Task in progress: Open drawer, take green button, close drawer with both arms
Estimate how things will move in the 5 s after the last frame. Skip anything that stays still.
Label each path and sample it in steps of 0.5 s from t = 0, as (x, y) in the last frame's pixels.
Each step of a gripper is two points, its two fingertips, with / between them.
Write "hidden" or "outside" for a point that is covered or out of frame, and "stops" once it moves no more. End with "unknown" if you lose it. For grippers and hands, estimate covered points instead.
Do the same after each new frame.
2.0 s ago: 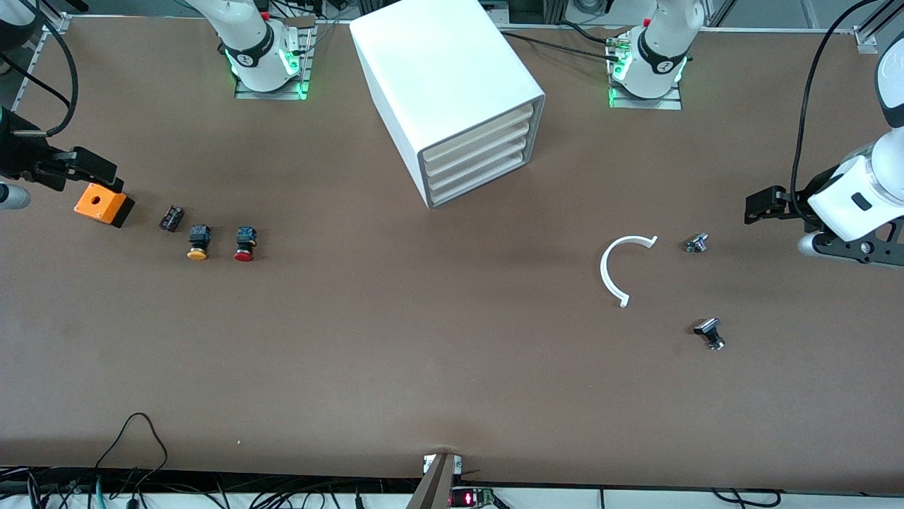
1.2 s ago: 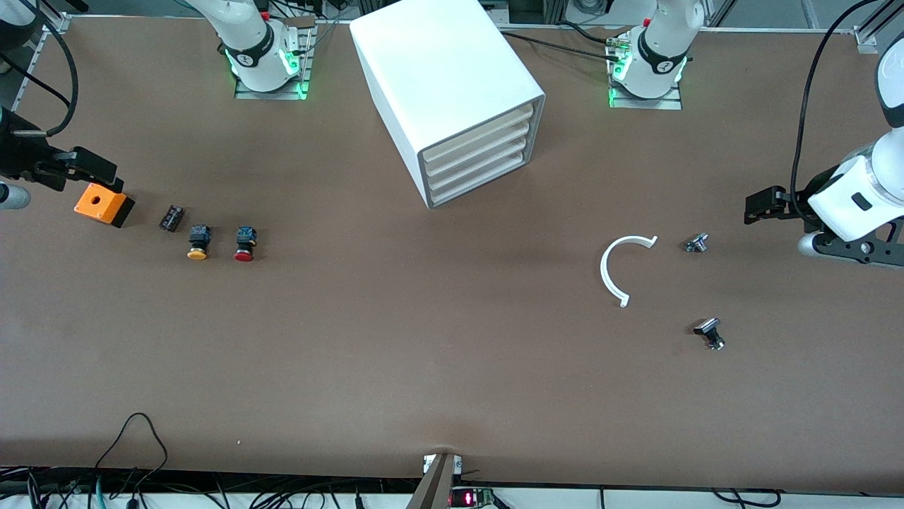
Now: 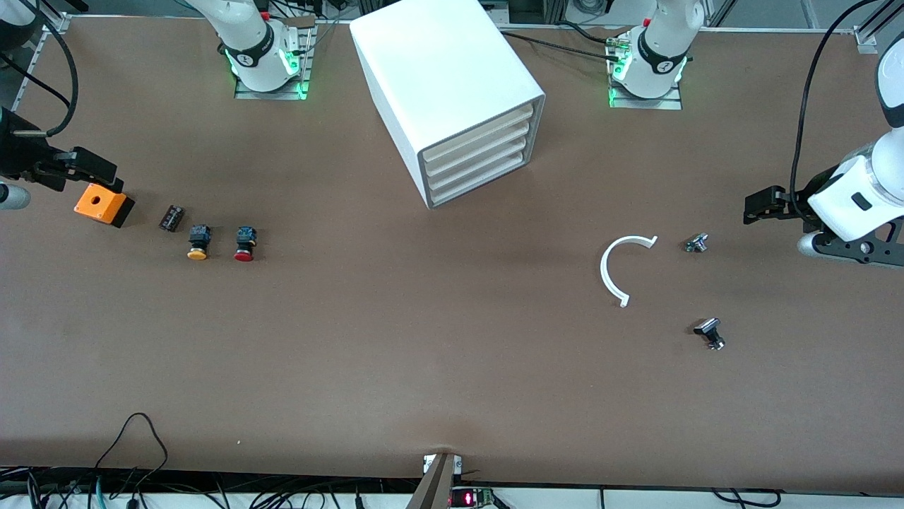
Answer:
robot's left gripper: (747, 218)/(803, 227) (747, 218)/(803, 227) (745, 218)/(800, 226) (739, 217)/(794, 227) (742, 208)/(799, 218) (715, 204)/(767, 216) (669, 204)/(711, 216) (590, 182)/(615, 190) (532, 174)/(551, 182) (501, 160)/(520, 170) (491, 154)/(506, 163)
robot's right gripper: (65, 186)/(118, 189) (64, 187)/(117, 191) (64, 187)/(117, 191) (63, 187)/(116, 191) (61, 188)/(115, 192) (68, 194)/(122, 197) (101, 219)/(153, 219) (139, 252)/(188, 251) (148, 261)/(197, 260) (148, 267)/(196, 266) (149, 268)/(197, 267)

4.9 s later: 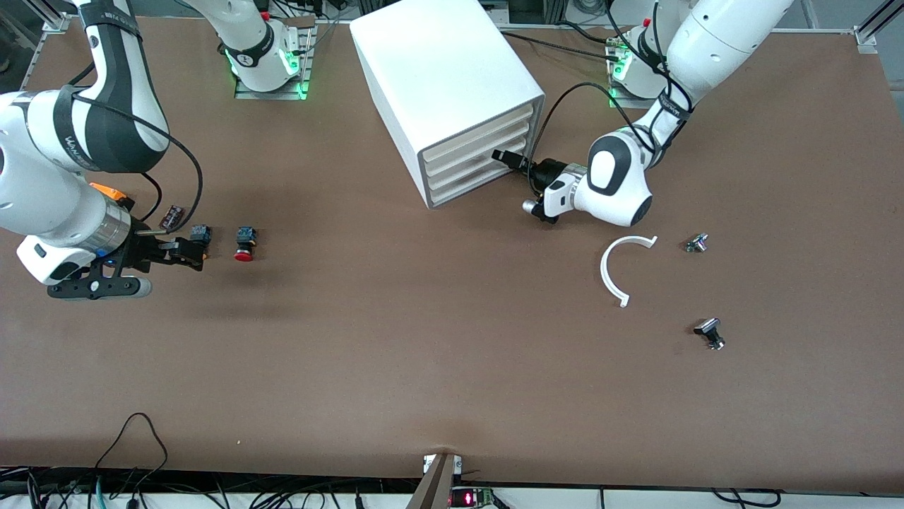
white drawer: (455, 139) (455, 139) (461, 147) (478, 171) (496, 195) stops
robot's left gripper: (493, 155)/(509, 164) (486, 153)/(491, 157) (498, 177)/(502, 180) (532, 221)/(535, 223) (537, 235)/(547, 240) (589, 261)/(610, 275) (677, 253)/(712, 274) (744, 214)/(793, 229) (763, 211)/(818, 219) stops
robot's right gripper: (149, 268)/(197, 266) (154, 271)/(203, 264) (151, 282)/(199, 259) (179, 286)/(221, 253) (261, 280)/(288, 237) (340, 252)/(343, 206) (427, 217)/(415, 176) (467, 230)/(453, 192) (489, 227)/(472, 191) (488, 230)/(470, 197) (496, 227)/(476, 196)

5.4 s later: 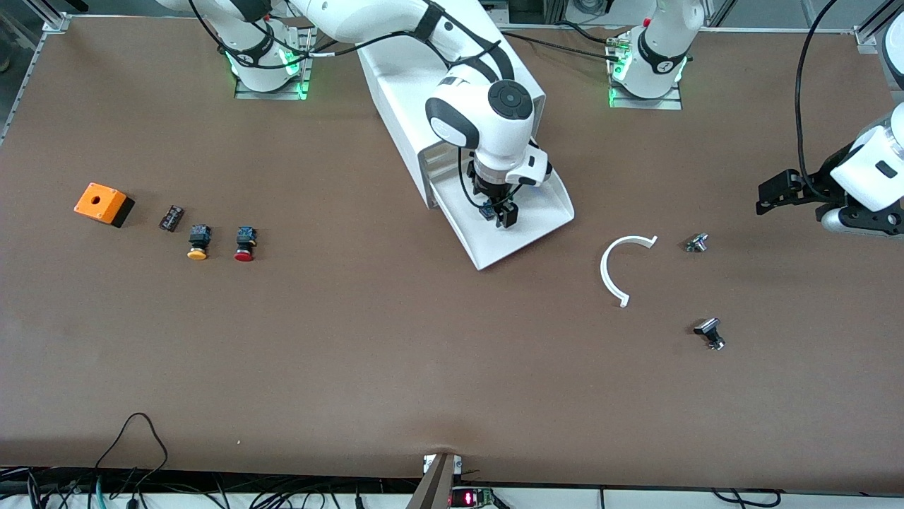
green push button: (496, 204) (496, 204) (496, 204) (496, 204) (498, 204) (503, 200) (504, 197) (486, 212) (445, 244) (386, 278) (326, 281)
robot's right gripper: (498, 225)/(477, 195) (499, 229)/(478, 201) (500, 228)/(480, 201) (497, 226)/(482, 205) (499, 219)/(489, 206) (505, 216)/(496, 203) (503, 206)/(496, 192) (476, 228)/(471, 213) (437, 253)/(438, 235) (367, 284)/(378, 267) (308, 278)/(325, 268)

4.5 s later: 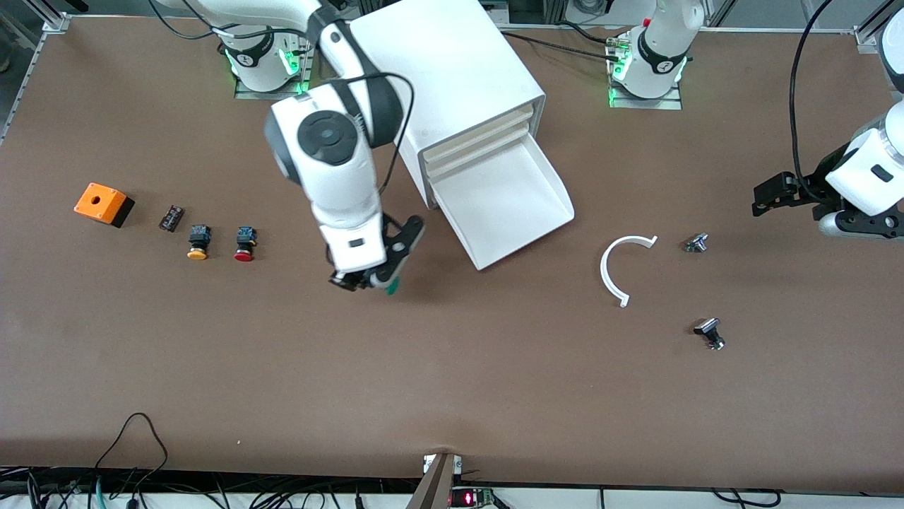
white drawer: (500, 201) (500, 201) (500, 201) (500, 201) (500, 201) (500, 201) (500, 201) (500, 201) (499, 199) (488, 185) (465, 152)
green push button: (379, 281) (324, 279) (297, 258) (293, 250) stops
robot's left gripper: (756, 211)/(812, 215) (756, 211)/(812, 215) (756, 211)/(812, 215) (756, 211)/(812, 215) (759, 213)/(815, 216) (675, 244)/(725, 245) (566, 273)/(608, 263) (546, 290)/(581, 278) (528, 273)/(560, 258) (501, 241)/(531, 224) (479, 217)/(507, 197)
robot's right gripper: (360, 286)/(371, 270) (307, 276)/(324, 266) (283, 255)/(301, 254) (268, 242)/(284, 243) (282, 238)/(298, 240) (280, 249)/(314, 252) (262, 256)/(303, 261) (212, 263)/(258, 270) (125, 256)/(178, 256) (77, 234)/(134, 233) (45, 215)/(102, 216)

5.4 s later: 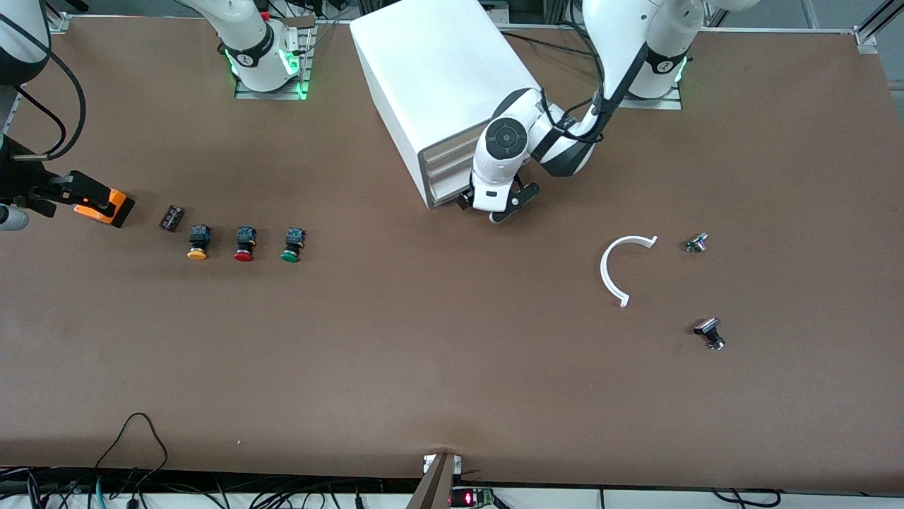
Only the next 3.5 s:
robot's left gripper: (468, 202)/(496, 181) (492, 235)/(516, 209) (511, 249)/(534, 221) (607, 257)/(640, 229) (712, 216)/(759, 204) (724, 206)/(779, 202) (724, 199)/(780, 201) (719, 192)/(777, 195)
robot's right gripper: (56, 212)/(111, 212) (71, 215)/(125, 214) (72, 217)/(126, 216) (75, 219)/(128, 219) (74, 221)/(126, 220) (81, 222)/(134, 220) (66, 213)/(122, 211) (53, 218)/(112, 217)

